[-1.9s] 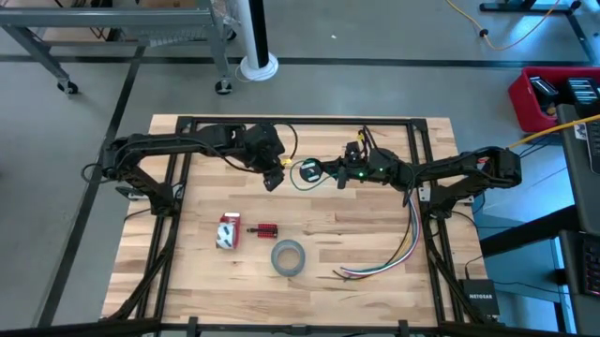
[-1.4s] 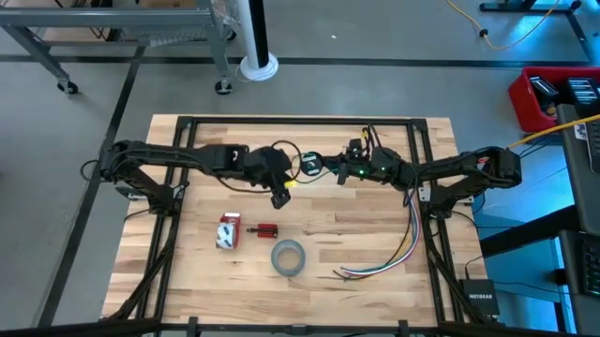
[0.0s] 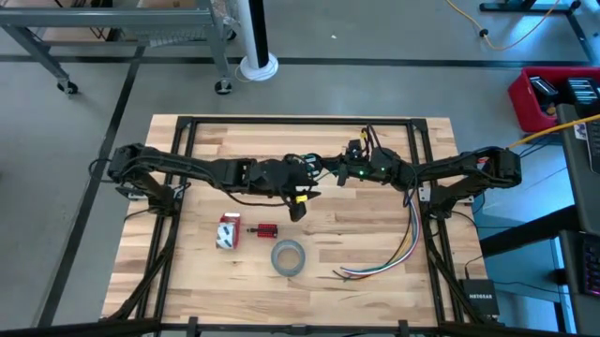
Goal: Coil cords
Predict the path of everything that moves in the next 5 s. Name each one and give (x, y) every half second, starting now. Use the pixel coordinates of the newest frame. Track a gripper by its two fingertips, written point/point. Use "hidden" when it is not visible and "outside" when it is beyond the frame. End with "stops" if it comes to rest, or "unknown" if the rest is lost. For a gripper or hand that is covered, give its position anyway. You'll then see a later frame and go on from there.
black wire spool: (311, 166) (312, 163) (313, 160) (314, 157) (315, 154) (315, 154) (315, 152) (315, 151) (315, 152) stops
green wire: (307, 174) (309, 170) (310, 167) (310, 163) (310, 159) (310, 158) (310, 157) (310, 156) (311, 158) stops
robot's left gripper: (317, 183)/(319, 191) (318, 173)/(321, 182) (320, 170)/(323, 179) (319, 162)/(322, 171) (321, 163)/(324, 172) (324, 168)/(325, 171) (323, 166)/(323, 167) (321, 173)/(321, 173) (329, 179)/(329, 179) (325, 183)/(325, 183) (318, 176)/(318, 176)
robot's right gripper: (317, 160)/(317, 160) (317, 160)/(317, 160) (317, 160)/(317, 160) (320, 152)/(320, 152) (321, 149)/(321, 149) (321, 149)/(321, 149) (321, 148)/(322, 148) (320, 147)/(320, 147) (320, 150)/(320, 150) stops

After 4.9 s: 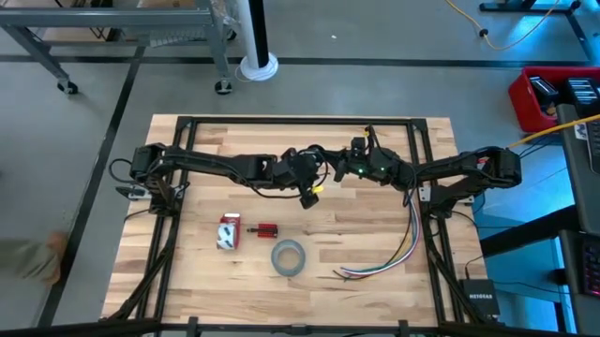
robot's left gripper: (318, 176)/(318, 176) (328, 173)/(329, 173) (330, 163)/(330, 164) (335, 161)/(335, 161) (337, 157)/(337, 157) (336, 155)/(336, 155) (337, 158)/(337, 158) (335, 157)/(335, 157) (332, 158)/(332, 158) (332, 157)/(332, 157) (335, 152)/(335, 152)

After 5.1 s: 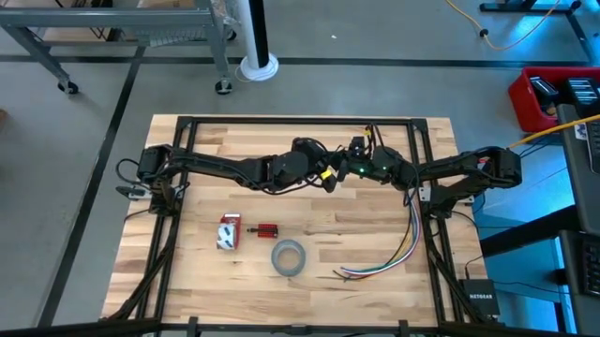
green wire: hidden hidden hidden hidden (319, 158) (318, 157) (313, 154) (306, 154) stops
robot's left gripper: (335, 154)/(335, 154) (337, 153)/(337, 153) (340, 151)/(340, 151) (341, 151)/(341, 151) (333, 150)/(333, 150) (331, 145)/(331, 145) (322, 139)/(322, 139) (303, 140)/(303, 140) (290, 148)/(290, 148) (290, 154)/(290, 154) (298, 163)/(298, 163)
robot's right gripper: (318, 154)/(318, 154) (318, 154)/(318, 153) (318, 154)/(318, 154) (318, 155)/(318, 155) (318, 156)/(318, 156) (317, 160)/(317, 160) (317, 161)/(317, 161) (317, 160)/(317, 160) (318, 154)/(318, 154) (321, 144)/(321, 144) (320, 138)/(320, 138)

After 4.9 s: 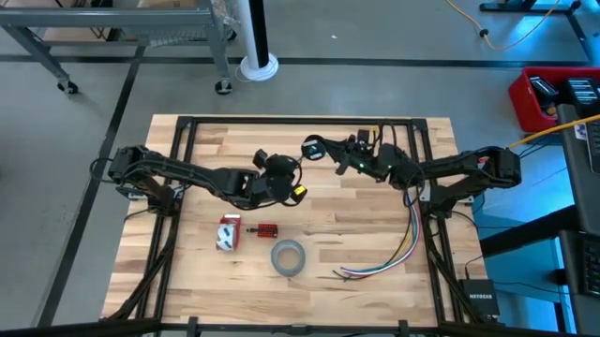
black wire spool: (313, 148) (310, 150) (312, 154) (312, 154) (311, 154) (312, 155) (312, 155) (311, 158) stops
robot's left gripper: (297, 163)/(297, 163) (300, 167)/(300, 167) (311, 173)/(311, 173) (310, 169)/(310, 169) (312, 172)/(312, 172) (320, 170)/(320, 170) (323, 164)/(323, 164) (331, 166)/(331, 166) (328, 160)/(328, 160) (327, 152)/(327, 152) (323, 147)/(323, 148)
robot's right gripper: (321, 138)/(321, 138) (317, 140)/(317, 140) (316, 142)/(316, 142) (317, 143)/(317, 143) (316, 143)/(316, 143) (316, 145)/(316, 145) (315, 146)/(315, 146) (315, 148)/(315, 148) (315, 154)/(315, 153) stops

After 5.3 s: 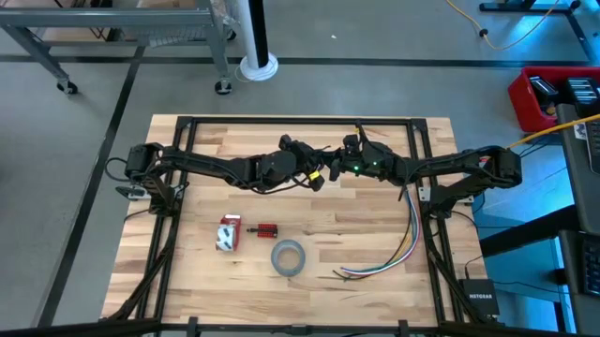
black wire spool: (309, 162) (309, 163) (310, 167) (310, 169) (311, 172) (312, 174) (312, 176) (313, 179) stops
green wire: (313, 160) (314, 162) (313, 167) (313, 169) (313, 172) (313, 174) (312, 177) (314, 180) stops
robot's left gripper: (321, 146)/(322, 147) (324, 149)/(324, 150) (321, 145)/(324, 149) (320, 144)/(323, 148) (299, 137)/(303, 141) (258, 142)/(261, 146) (215, 149)/(219, 153) (225, 174)/(228, 178) (238, 183)/(238, 187) (237, 177)/(238, 182) (237, 173)/(238, 177)
robot's right gripper: (315, 157)/(315, 157) (315, 158)/(315, 158) (314, 159)/(314, 159) (314, 158)/(314, 158) (314, 162)/(314, 162) (313, 161)/(313, 161) (314, 163)/(314, 163) (316, 173)/(316, 173) stops

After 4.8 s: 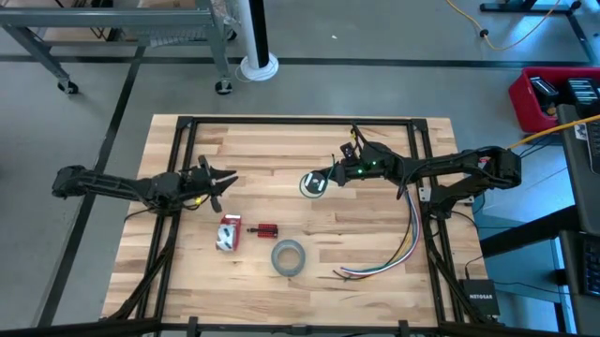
black wire spool: (314, 183) (315, 184) (315, 185) (315, 185) (315, 186) (323, 188) (340, 189) (353, 190) (356, 194) (350, 198) (342, 200)
green wire: (315, 184) (315, 185) (315, 185) (315, 185) (315, 186) (322, 188) (338, 190) (350, 191) (352, 195) (347, 200) (337, 202)
robot's right gripper: (316, 173)/(316, 173) (316, 173)/(316, 173) (315, 175)/(315, 175) (315, 175)/(315, 175) (315, 174)/(315, 174) (318, 178)/(318, 178) (343, 178)/(343, 178) (353, 181)/(353, 181) (358, 183)/(358, 183) (351, 188)/(351, 188) (344, 193)/(344, 192)

